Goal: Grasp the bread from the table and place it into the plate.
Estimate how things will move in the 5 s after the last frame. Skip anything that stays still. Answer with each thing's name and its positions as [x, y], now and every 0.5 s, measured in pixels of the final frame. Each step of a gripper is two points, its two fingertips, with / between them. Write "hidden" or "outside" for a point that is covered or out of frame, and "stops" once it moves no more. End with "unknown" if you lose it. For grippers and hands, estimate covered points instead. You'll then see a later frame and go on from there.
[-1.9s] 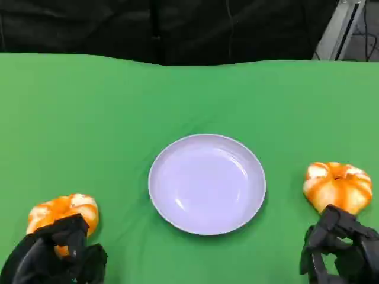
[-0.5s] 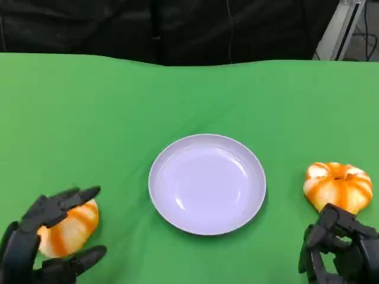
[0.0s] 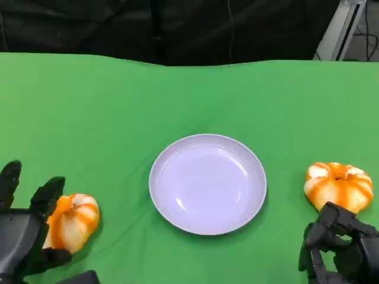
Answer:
orange-striped round bread: [63, 225] [63, 225] [66, 223] [68, 221] [69, 219] [73, 202] [101, 174] [154, 168] [184, 165] [190, 168] [199, 178]
left gripper: [70, 256]/[62, 178] [75, 260]/[67, 194] [82, 254]/[79, 198] [82, 248]/[80, 202] [82, 243]/[78, 204] [87, 224]/[81, 187] [113, 195]/[109, 160] [163, 190]/[163, 154] [192, 187]/[195, 153] [197, 189]/[201, 154] [207, 198]/[215, 143]
right gripper: [301, 270]/[309, 245] [300, 270]/[307, 244] [300, 270]/[307, 244] [301, 269]/[309, 244] [301, 269]/[309, 244] [301, 269]/[309, 244] [300, 269]/[307, 243] [299, 268]/[305, 243] [297, 267]/[303, 242] stops

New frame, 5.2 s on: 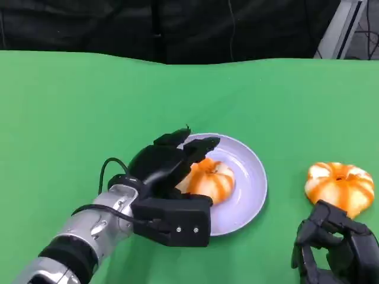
left gripper: [211, 201]/[220, 139] [213, 192]/[221, 139] [198, 185]/[210, 153] [165, 205]/[174, 183] [141, 236]/[133, 208] [124, 258]/[107, 229] [122, 262]/[105, 233] [109, 282]/[91, 253] [102, 283]/[83, 261] [100, 283]/[81, 261] [101, 283]/[83, 264]
right gripper: [294, 267]/[300, 242] [294, 267]/[300, 242] [295, 267]/[301, 242] [296, 267]/[302, 243] [297, 267]/[303, 243] [293, 266]/[299, 242] [294, 268]/[300, 243] [295, 268]/[300, 243] [296, 270]/[302, 244] [297, 272]/[303, 246] [297, 275]/[303, 248]

